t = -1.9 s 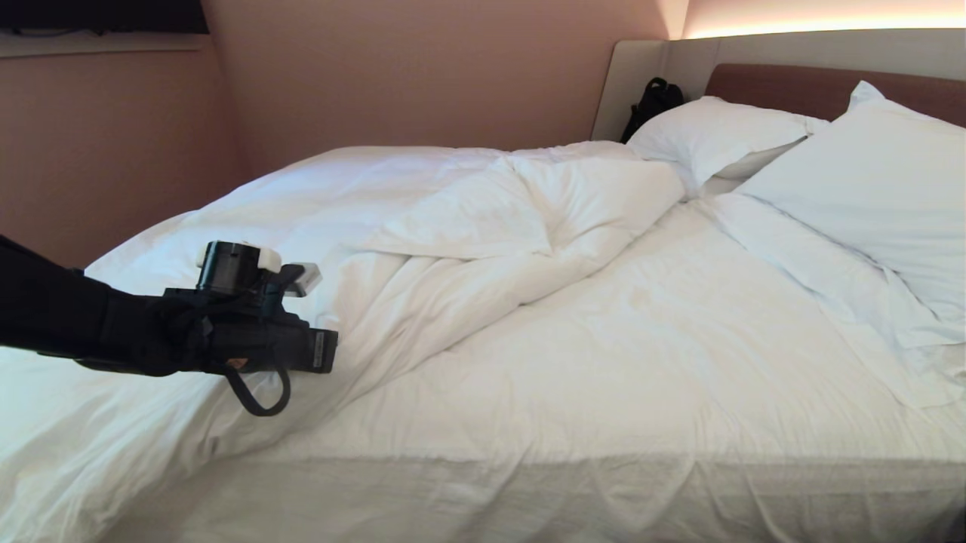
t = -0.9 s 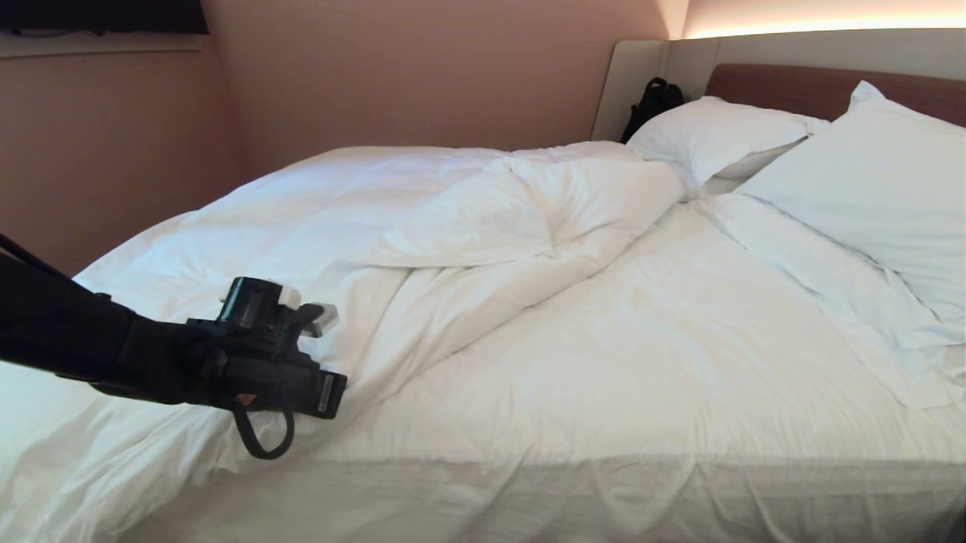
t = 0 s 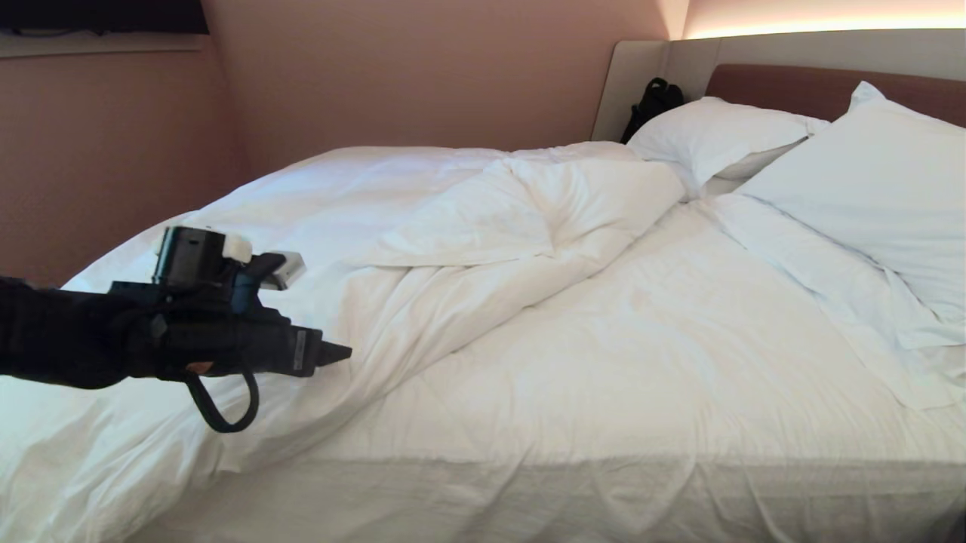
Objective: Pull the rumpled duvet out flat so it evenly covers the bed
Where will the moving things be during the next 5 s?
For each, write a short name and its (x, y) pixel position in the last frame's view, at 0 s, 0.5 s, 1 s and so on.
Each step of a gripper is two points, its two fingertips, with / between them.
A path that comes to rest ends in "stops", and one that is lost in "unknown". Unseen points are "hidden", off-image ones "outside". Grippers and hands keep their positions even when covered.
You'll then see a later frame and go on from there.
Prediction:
robot's left gripper: (305, 341)/(353, 349) (250, 264)/(315, 265) (266, 227)/(289, 226) (294, 218)/(296, 217) (327, 226)/(329, 226) (347, 256)/(348, 256) (341, 261)/(353, 262) (328, 255)/(364, 258) (326, 258)/(369, 262) (327, 271)/(372, 276) (343, 294)/(384, 300)

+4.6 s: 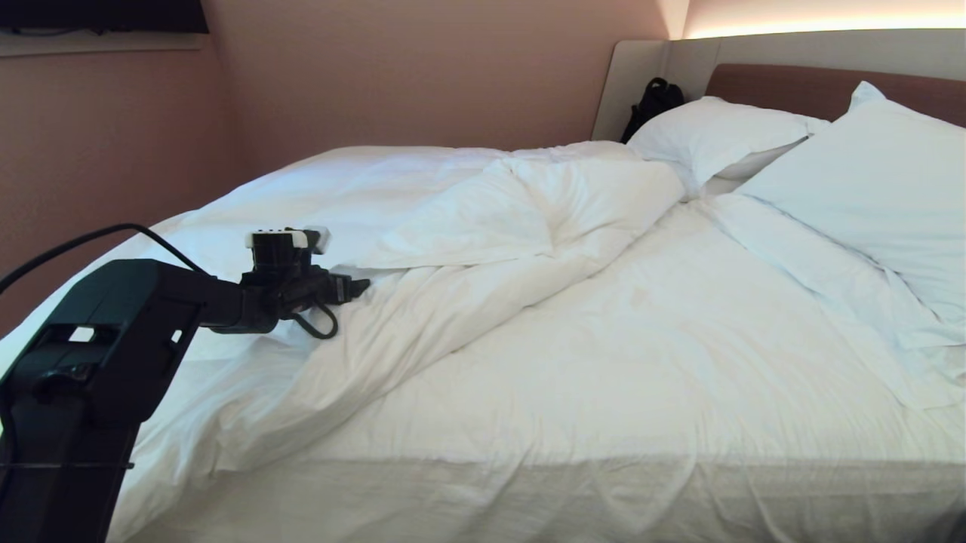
white duvet: (293, 303) (293, 303) (293, 303) (294, 307) (299, 319) (312, 338) (321, 347) stops
robot's left gripper: (328, 274)/(373, 279) (349, 296)/(384, 301) (367, 292)/(369, 292) (365, 273)/(367, 273) (403, 270)/(406, 270) (468, 366)/(471, 366) (481, 436)/(484, 437) (483, 467)/(517, 487) (485, 499)/outside (455, 533)/outside (375, 387)/(456, 433)

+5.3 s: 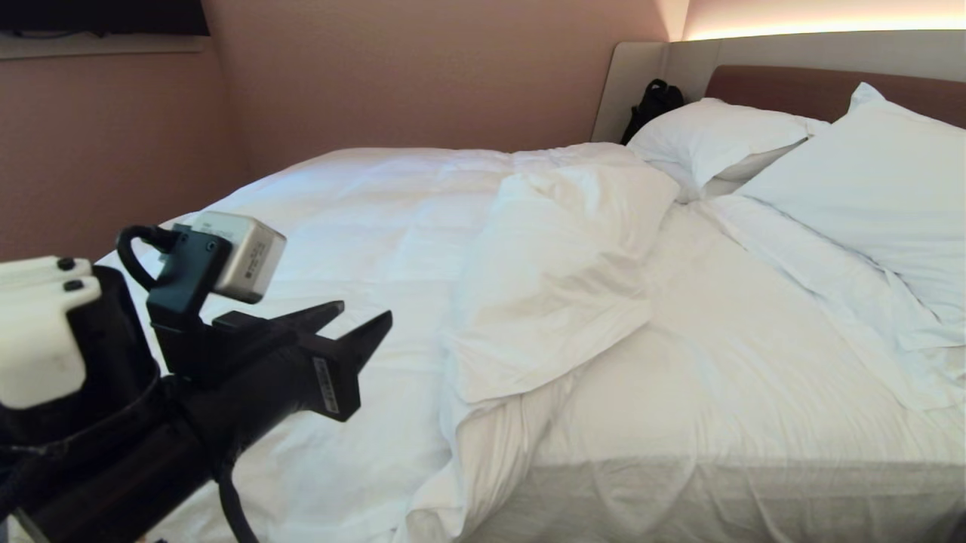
robot's left gripper: (347, 301)/(393, 312) (276, 255)/(279, 256) (190, 249)/(194, 249) (126, 267)/(130, 268) outside outside outside outside outside stops

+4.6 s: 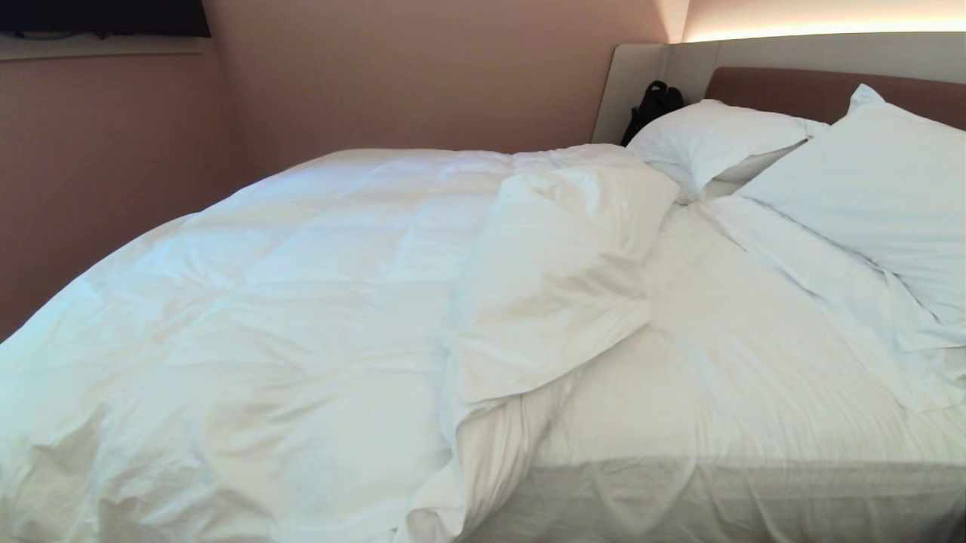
robot's right gripper: outside outside outside outside outside outside outside (847, 285)/(847, 285) (755, 255)/(756, 255) (696, 256)/(696, 256) (661, 265)/(661, 265)

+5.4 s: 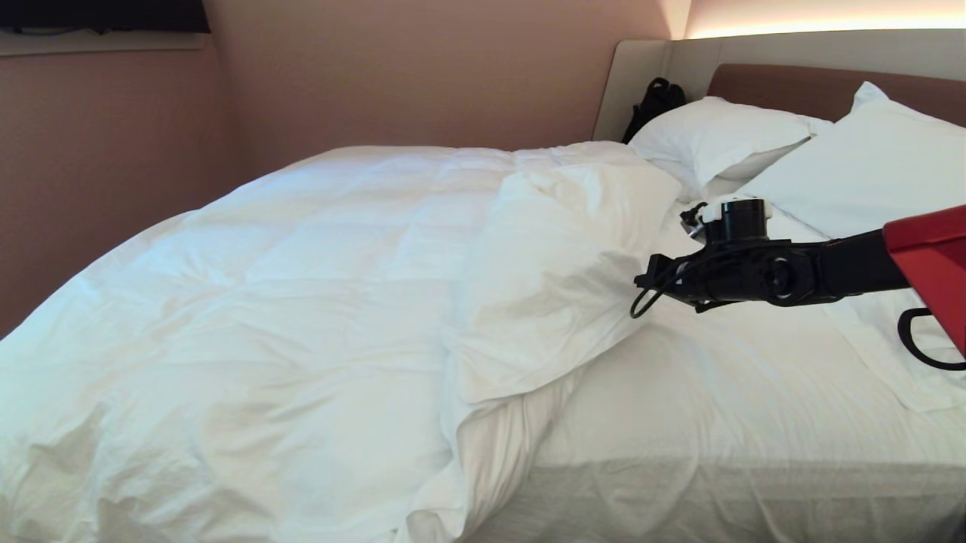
robot's right gripper: (637, 281)/(639, 281) (618, 283)/(646, 293) (629, 283)/(666, 293) (624, 284)/(660, 294) (634, 287)/(664, 300) (630, 289)/(649, 302) (622, 293)/(640, 305) (621, 295)/(639, 307) (609, 298)/(628, 310) (600, 302)/(622, 313) (611, 305)/(615, 306)

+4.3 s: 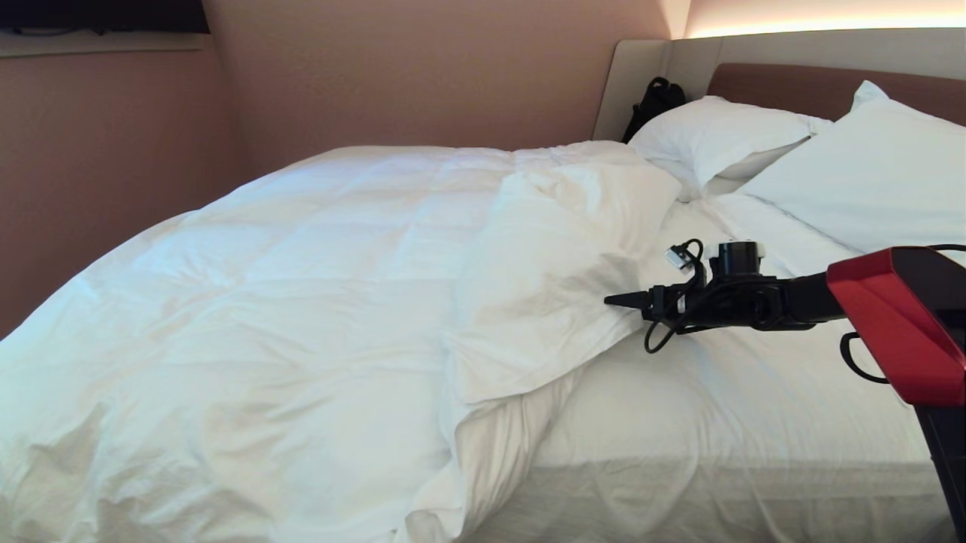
white duvet: (324, 351) (324, 351) (324, 351) (326, 351) (329, 349) (333, 347) (344, 344) (359, 341) (372, 341) (382, 341) (390, 342)
robot's right gripper: (603, 301)/(623, 312) (605, 304)/(620, 310) (615, 301)/(615, 301) (623, 282)/(623, 282) (639, 254)/(639, 254) (668, 225)/(668, 225) (703, 199)/(704, 199) (748, 177)/(748, 177) (774, 173)/(774, 173) (796, 171)/(796, 172) (810, 179)/(811, 179)

